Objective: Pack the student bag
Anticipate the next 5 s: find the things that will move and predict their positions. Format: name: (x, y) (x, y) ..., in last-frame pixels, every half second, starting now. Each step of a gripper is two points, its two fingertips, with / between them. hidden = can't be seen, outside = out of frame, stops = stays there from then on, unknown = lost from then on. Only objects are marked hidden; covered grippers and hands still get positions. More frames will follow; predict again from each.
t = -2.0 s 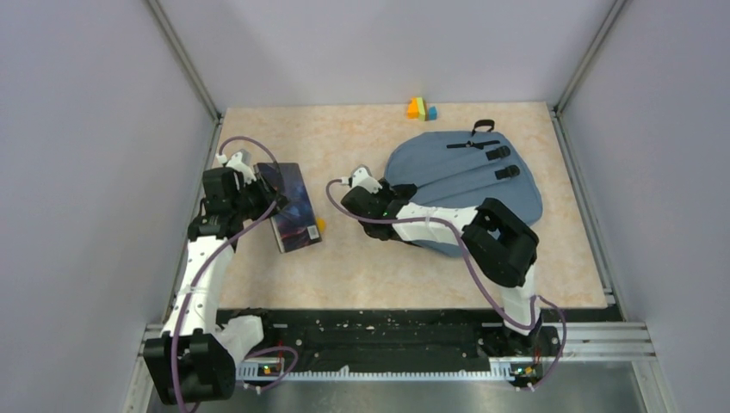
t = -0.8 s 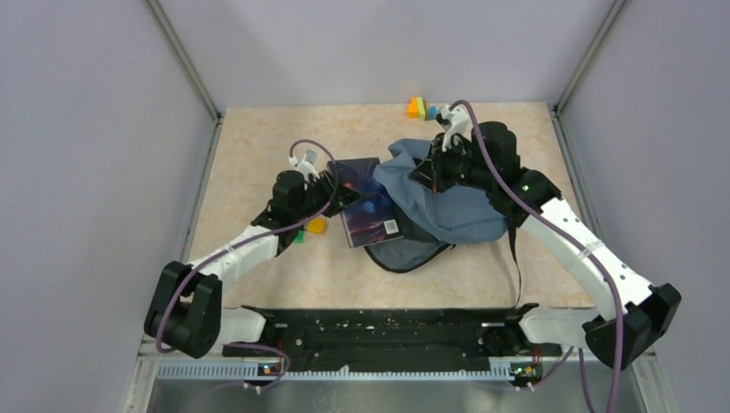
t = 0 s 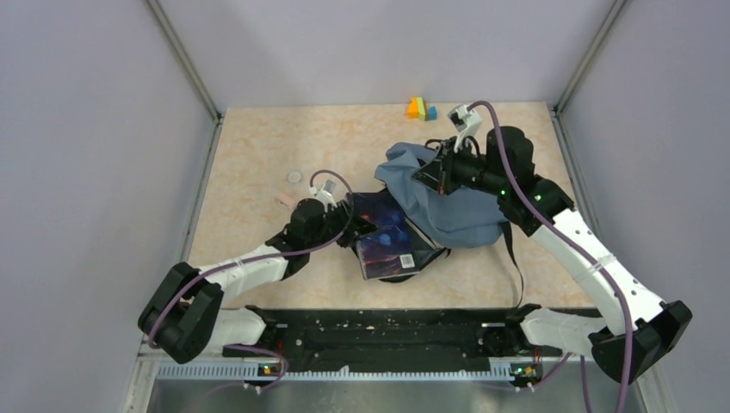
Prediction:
dark blue book: (383, 234) (391, 221) (396, 208) (400, 204) (397, 203) (399, 202) (416, 205) hidden (432, 209) stops
robot's left gripper: (378, 230)/(381, 227) (388, 216)/(390, 213) (394, 202)/(396, 200) (403, 195)/(405, 193) (395, 194)/(397, 192) (398, 192)/(400, 189) (424, 201)/(427, 198) (422, 199)/(437, 192) (369, 214)/(392, 207) (342, 253)/(362, 243) (355, 244)/(366, 236)
robot's right gripper: (413, 173)/(413, 173) (414, 177)/(415, 177) (418, 184)/(419, 184) (416, 189)/(416, 189) (422, 188)/(423, 188) (423, 187)/(423, 187) (422, 188)/(422, 187) (428, 180)/(429, 180) (439, 175)/(440, 175) stops

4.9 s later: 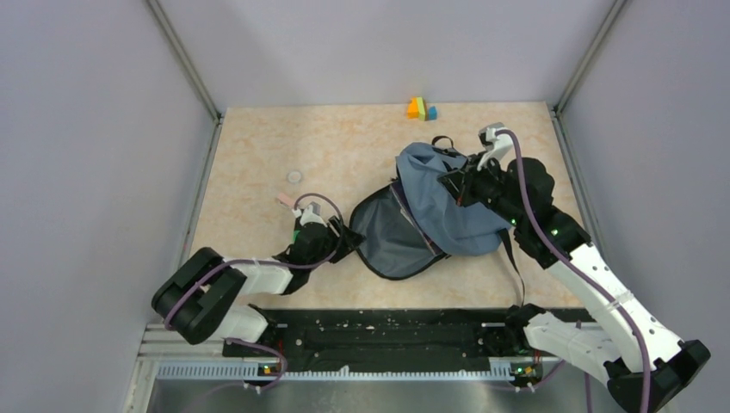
dark blue book: (432, 209) (427, 201) (412, 189) hidden hidden hidden hidden hidden hidden hidden hidden
blue-grey backpack: (435, 211) (428, 197) (407, 174) (399, 181) stops
robot's left gripper: (353, 246)/(365, 237) (370, 206)/(370, 206) (391, 142)/(391, 142) (392, 135)/(392, 135) (385, 128)/(385, 128) (380, 126)/(380, 126) (371, 130)/(371, 130) (368, 131)/(368, 131) (366, 130)/(366, 130) (371, 125)/(371, 125) (360, 125)/(385, 127)
robot's right gripper: (441, 175)/(442, 175) (445, 160)/(446, 160) (447, 115)/(447, 115) (424, 122)/(448, 114) (431, 173)/(462, 149) (412, 218)/(435, 187) (411, 205)/(443, 179) (397, 137)/(438, 120) (404, 124)/(431, 112) (417, 111)/(418, 111) (426, 113)/(427, 112)

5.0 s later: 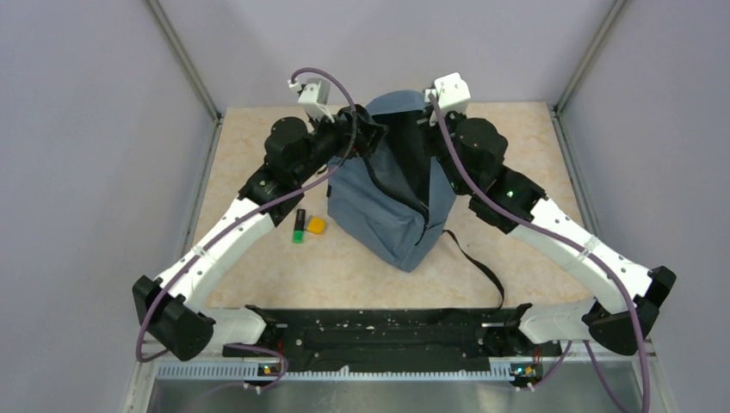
robot's left gripper: (360, 124)/(386, 126) (299, 161)/(328, 160) (295, 184)/(304, 165) (322, 176)/(323, 157) (328, 163)/(327, 162) (320, 140)/(320, 140) (332, 120)/(332, 120) (337, 98)/(337, 98) (371, 83)/(371, 83) (377, 84)/(377, 84) (389, 90)/(389, 90)
robot's right gripper: (426, 113)/(427, 112) (433, 109)/(434, 109) (432, 109)/(433, 109) (434, 111)/(435, 110) (436, 111)/(436, 111) (436, 116)/(437, 116) (435, 117)/(436, 117) (427, 118)/(428, 118) (416, 117)/(417, 116) (409, 111)/(433, 100) (387, 114)/(401, 100)

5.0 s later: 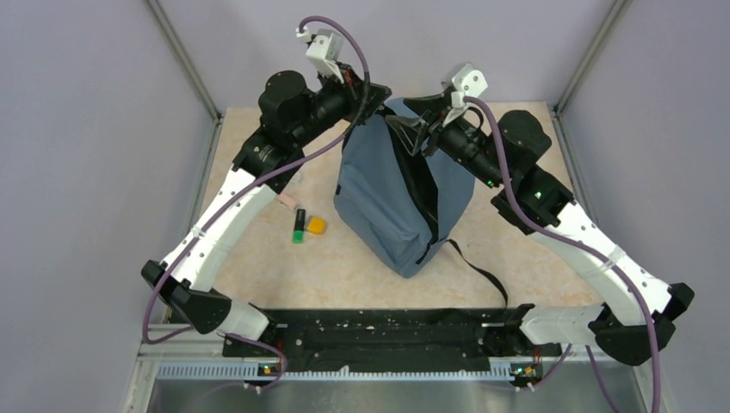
blue-grey backpack: (404, 186) (401, 187) (401, 187) (401, 187) (401, 187) (402, 189) (402, 188) (395, 180) stops
robot's left gripper: (390, 90)/(390, 90) (382, 93)/(382, 93) (378, 92)/(378, 92) (332, 96)/(366, 112) (318, 107)/(347, 122) (347, 107)/(367, 129) (365, 119)/(365, 119) (347, 106)/(347, 106) stops
robot's right gripper: (388, 114)/(403, 100) (371, 114)/(380, 104) (369, 103)/(371, 101) (376, 100)/(376, 100) (376, 106)/(377, 105) (371, 116)/(372, 116) (375, 117)/(375, 116) (406, 107)/(406, 107) (373, 149)/(391, 119) (354, 127)/(370, 101) (358, 110)/(359, 108)

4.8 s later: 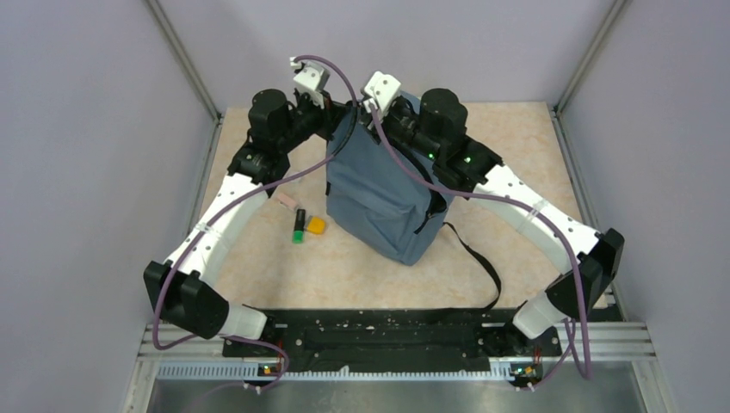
blue-grey backpack: (391, 178) (391, 178) (391, 179) (391, 178) (389, 176) (378, 165) (357, 151) stops
robot's left gripper: (347, 107)/(347, 107) (341, 107)/(351, 114) (338, 88)/(356, 105) (356, 107)/(356, 107) (350, 102)/(350, 102) (330, 97)/(330, 97) (310, 94)/(310, 94) stops
robot's right gripper: (353, 115)/(362, 102) (359, 107)/(360, 107) (362, 107)/(363, 107) (367, 107)/(367, 106) (398, 115)/(399, 114) (429, 135)/(429, 135) (415, 139)/(433, 127) (393, 103)/(418, 100) (388, 98)/(394, 98) (395, 110)/(397, 110) (394, 107)/(404, 105)

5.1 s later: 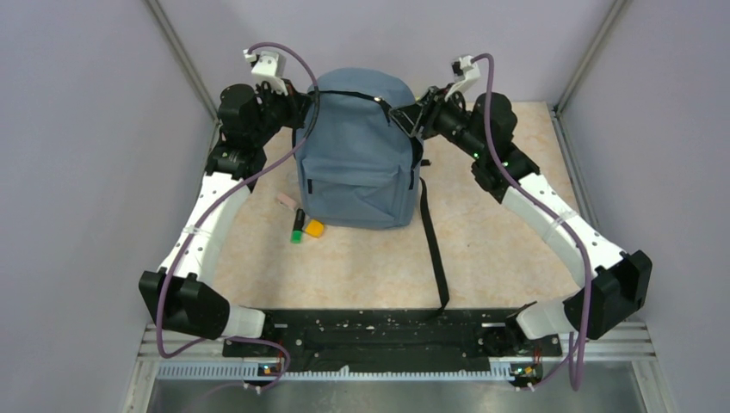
robot's left gripper: (313, 97)/(313, 97) (313, 97)/(313, 97) (313, 97)/(313, 97) (314, 97)/(314, 97) (314, 97)/(314, 97) (314, 97)/(314, 97) (312, 99)/(312, 99) (313, 99)/(313, 99) (343, 85)/(370, 114) (391, 105)/(399, 139) (391, 112)/(391, 112)
robot's right gripper: (391, 109)/(402, 106) (385, 117)/(397, 113) (383, 128)/(395, 124) (383, 131)/(398, 127) (373, 125)/(389, 123) (379, 107)/(380, 107) (400, 106)/(401, 106) (420, 146)/(420, 146) (417, 157)/(418, 157) stops

